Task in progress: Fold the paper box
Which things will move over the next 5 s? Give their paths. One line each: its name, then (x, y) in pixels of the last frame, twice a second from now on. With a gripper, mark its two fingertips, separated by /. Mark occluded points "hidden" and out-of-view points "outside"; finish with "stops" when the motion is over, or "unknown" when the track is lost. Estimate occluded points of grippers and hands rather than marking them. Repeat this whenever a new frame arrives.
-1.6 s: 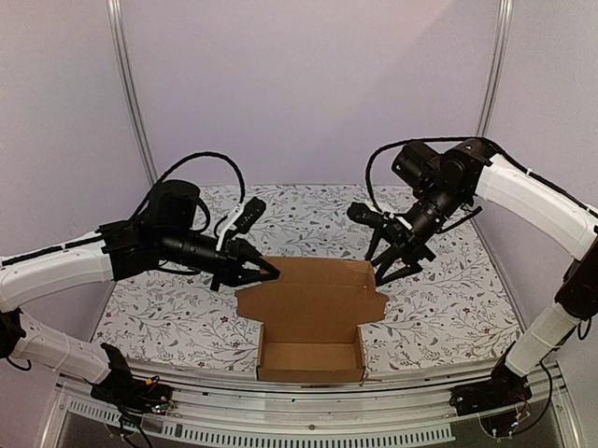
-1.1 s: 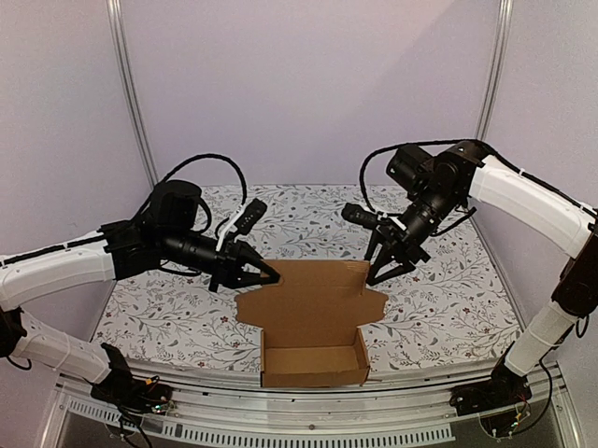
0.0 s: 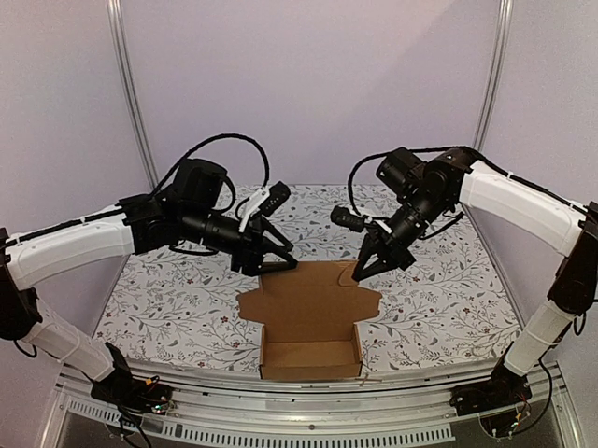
brown cardboard box: (309, 319) (313, 322) (316, 324) (320, 323) (325, 318) (326, 312) (325, 313) (328, 317) (329, 322) (327, 320) (325, 314)
robot's left gripper: (292, 249)/(296, 265) (299, 277)/(299, 278) (302, 278)/(302, 278) (302, 279)/(302, 279) (257, 243)/(265, 270) (249, 259)/(261, 274) (270, 263)/(278, 278) (287, 276)/(288, 279) (290, 283)/(290, 284) (292, 286)/(292, 287) (272, 261)/(282, 280)
robot's right gripper: (354, 279)/(354, 278) (354, 282)/(354, 281) (351, 282)/(351, 280) (350, 281)/(350, 280) (355, 281)/(355, 280) (358, 272)/(358, 272) (358, 275)/(358, 274) (361, 282)/(361, 281) (363, 272)/(360, 261) (350, 278)/(348, 267) (351, 273)/(350, 273)

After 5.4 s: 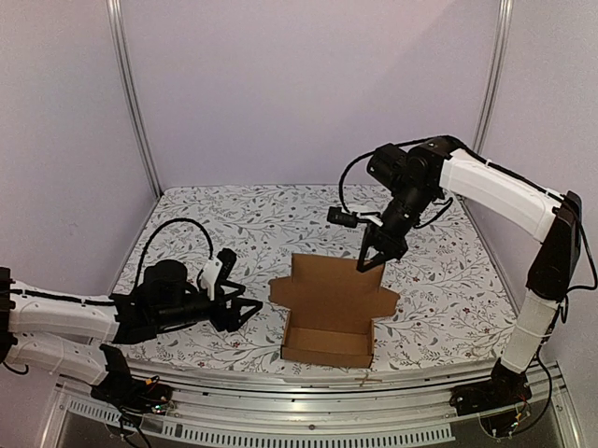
robot's left gripper: (246, 290)/(262, 305) (279, 288)/(284, 294) (304, 276)/(304, 276) (302, 278)/(302, 278) (299, 276)/(299, 276) (265, 250)/(282, 268) (265, 271)/(277, 283) (283, 270)/(290, 284) (295, 284)/(296, 290) (305, 292)/(304, 296) (304, 290)/(304, 290)
robot's right gripper: (360, 270)/(360, 270) (356, 270)/(356, 270) (352, 277)/(353, 274) (354, 273)/(355, 269) (354, 274)/(354, 272) (356, 276)/(356, 276) (356, 273)/(356, 273) (353, 271)/(353, 271) (353, 275)/(352, 274) (346, 275)/(346, 274) (352, 266)/(348, 257)

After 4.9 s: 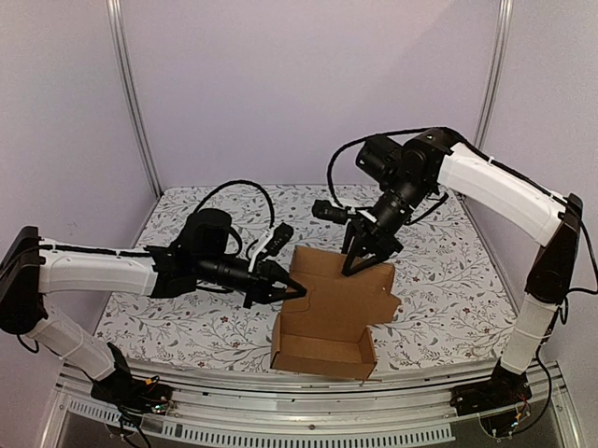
brown cardboard box: (334, 311) (326, 280) (322, 262) (321, 256) (316, 264) (316, 262) (319, 264) stops
robot's left gripper: (305, 292)/(305, 292) (288, 266)/(288, 266) (285, 250)/(285, 250) (287, 246)/(287, 246) (279, 252)/(279, 252) (278, 246)/(278, 246) (279, 245)/(279, 246) (286, 251)/(286, 251) (278, 244)/(278, 244) (281, 246)/(281, 246) (287, 249)/(287, 249)
robot's right gripper: (346, 272)/(343, 265) (392, 245)/(393, 239) (376, 253)/(376, 250) (367, 243)/(369, 241) (396, 211)/(399, 209) (375, 246)/(371, 242) (383, 249)/(372, 245) (376, 250)/(364, 246) (384, 246)/(373, 243) (387, 250)/(371, 245) (371, 250)/(364, 248)

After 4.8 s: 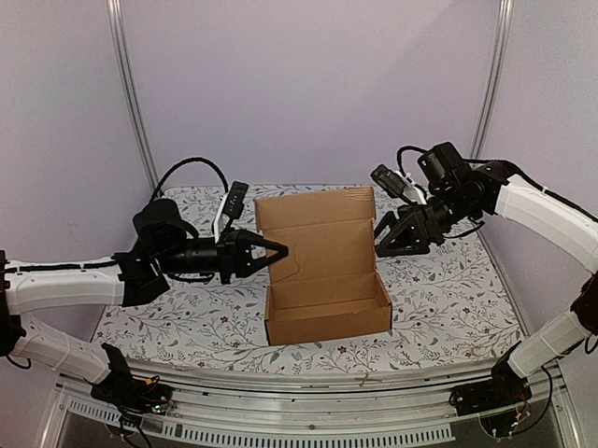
brown cardboard box: (322, 266) (326, 261) (329, 274) (345, 290) (353, 295) (354, 304) (353, 309) (348, 314) (343, 319) (339, 319) (333, 315)
robot's left gripper: (287, 249)/(287, 250) (288, 247)/(288, 247) (286, 248)/(289, 254) (198, 220)/(228, 240) (226, 180)/(261, 196) (268, 190)/(285, 210) (309, 262)/(316, 276) (320, 284)/(321, 287) (320, 293)/(320, 293) (317, 294)/(317, 294) (309, 288)/(309, 288)
robot's right gripper: (377, 253)/(366, 249) (364, 244)/(361, 243) (356, 251)/(356, 251) (369, 270)/(369, 269) (377, 269)/(377, 268) (372, 276)/(372, 276) (372, 283)/(372, 282) (359, 284)/(359, 284) (356, 281)/(356, 281) (355, 284)/(354, 280) (355, 288)/(354, 285)

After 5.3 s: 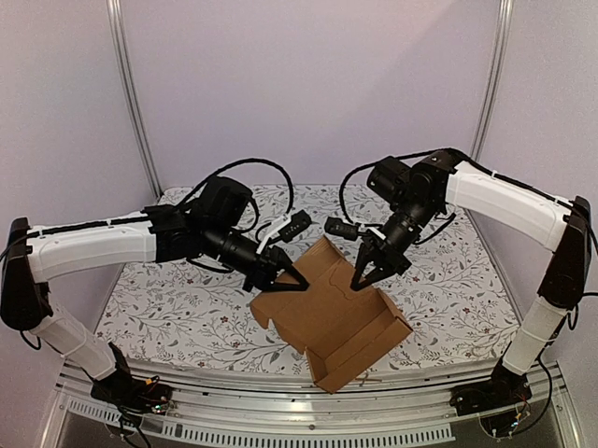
brown cardboard box: (332, 314) (325, 302) (317, 291) (330, 296) (331, 287) (334, 287) (335, 287) (332, 284) (333, 281) stops
robot's left gripper: (307, 286)/(307, 286) (300, 284)/(300, 284) (301, 262)/(301, 262) (320, 264)/(320, 264) (330, 248)/(331, 253) (333, 227)/(340, 254) (246, 280)/(268, 294) (243, 299)/(264, 309) (274, 284)/(294, 295) (287, 281)/(305, 291) (277, 293)/(295, 302)
robot's right gripper: (355, 288)/(354, 286) (373, 268)/(371, 254) (389, 261)/(390, 246) (399, 268)/(402, 253) (400, 260)/(405, 243) (397, 246)/(402, 228) (352, 250)/(354, 226) (347, 249)/(347, 246) (352, 245)/(352, 245) (349, 252)/(349, 251) (353, 243)/(353, 243)

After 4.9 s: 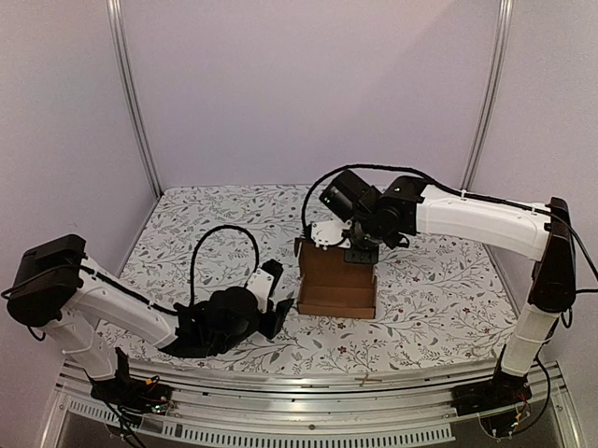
brown cardboard box: (337, 278) (334, 281) (339, 288) (337, 290) (339, 289) (342, 294) (344, 298) (348, 309) (346, 318) stops
robot's left gripper: (274, 290)/(292, 300) (287, 307)/(302, 313) (284, 305)/(298, 307) (284, 305)/(297, 308) (283, 302)/(296, 304) (284, 298)/(296, 300) (285, 294)/(298, 299) (302, 293)/(313, 298) (276, 311)/(287, 316) (287, 293)/(298, 299) (318, 301)/(331, 307)
robot's right gripper: (353, 243)/(353, 242) (355, 247)/(355, 247) (357, 266)/(357, 266) (356, 274)/(355, 274) (359, 266)/(359, 264) (364, 266)/(364, 265) (366, 268)/(366, 266) (368, 283)/(368, 280) (371, 320)/(367, 308) (376, 358)/(363, 319) (383, 342)/(373, 300)

